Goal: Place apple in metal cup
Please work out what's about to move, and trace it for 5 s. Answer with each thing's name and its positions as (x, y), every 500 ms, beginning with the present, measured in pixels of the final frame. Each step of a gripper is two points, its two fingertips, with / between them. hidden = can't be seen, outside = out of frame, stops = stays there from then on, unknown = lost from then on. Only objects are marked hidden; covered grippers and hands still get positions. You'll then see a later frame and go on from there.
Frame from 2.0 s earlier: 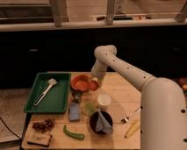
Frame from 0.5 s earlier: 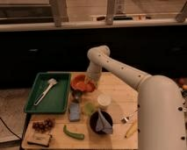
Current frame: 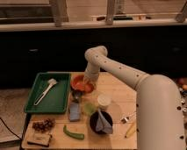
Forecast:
red apple: (89, 88) (88, 88) (85, 87) (82, 87) (79, 87) (78, 88) (76, 88) (77, 93) stops
robot's right gripper: (89, 88)/(88, 88) (88, 88)/(87, 88) (86, 87)/(85, 87) (83, 87)/(81, 87) (79, 88)/(77, 88) (84, 90)/(71, 88) (87, 90)/(68, 87) (87, 89)/(68, 86) (87, 89)/(68, 86) stops

